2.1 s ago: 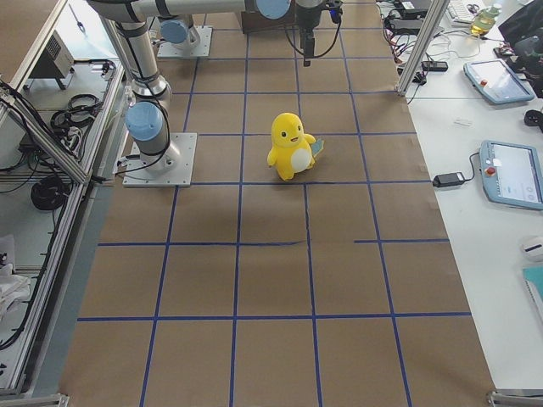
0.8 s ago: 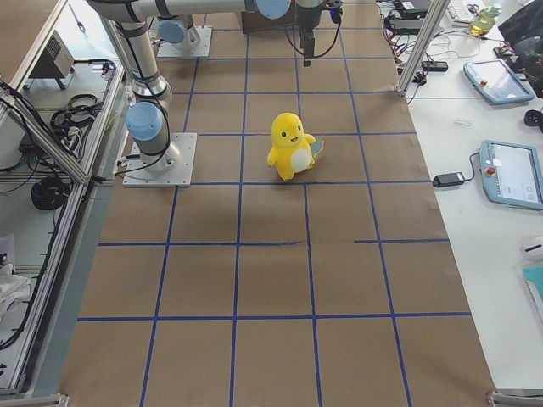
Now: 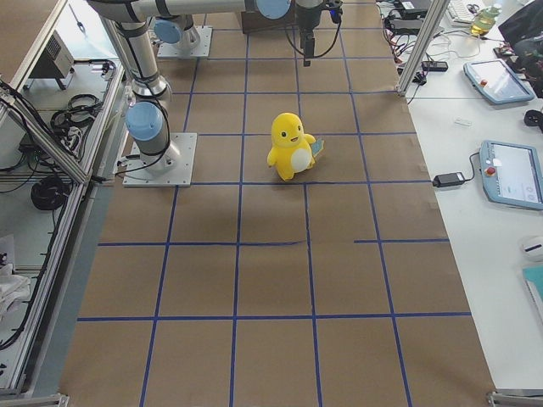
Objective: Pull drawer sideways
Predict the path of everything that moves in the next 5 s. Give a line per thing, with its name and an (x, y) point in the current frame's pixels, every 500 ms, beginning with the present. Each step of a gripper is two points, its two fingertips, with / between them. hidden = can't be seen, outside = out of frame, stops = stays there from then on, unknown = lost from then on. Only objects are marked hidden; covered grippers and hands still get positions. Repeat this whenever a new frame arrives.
robot's left gripper: outside outside/(289, 7) outside/(288, 9) outside/(287, 11) outside/(287, 13) outside/(285, 14) outside/(286, 11) stops

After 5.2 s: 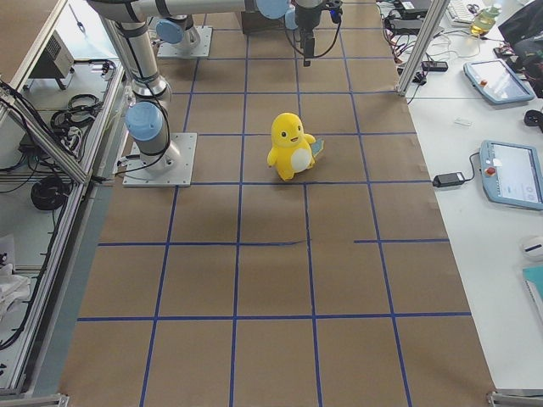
robot's left gripper: outside/(286, 8) outside/(287, 8) (289, 1)/(287, 7) (289, 1)/(287, 6) (290, 1)/(288, 7) (291, 3)/(289, 8) (294, 5)/(292, 10) (295, 9)/(293, 14) (295, 12)/(293, 18) stops

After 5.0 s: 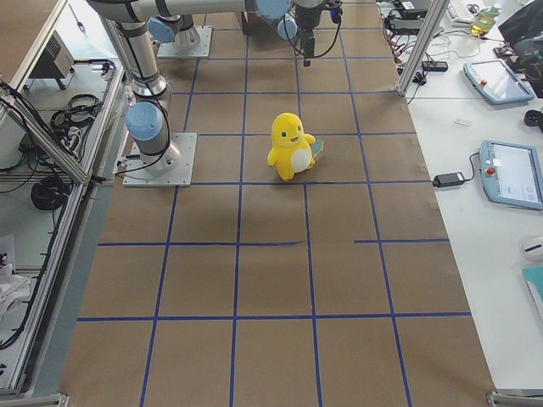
robot's left gripper: (295, 13)/(292, 21) (297, 9)/(290, 26) (296, 16)/(291, 35) (293, 8)/(289, 26) outside/(288, 5) outside outside outside outside stops

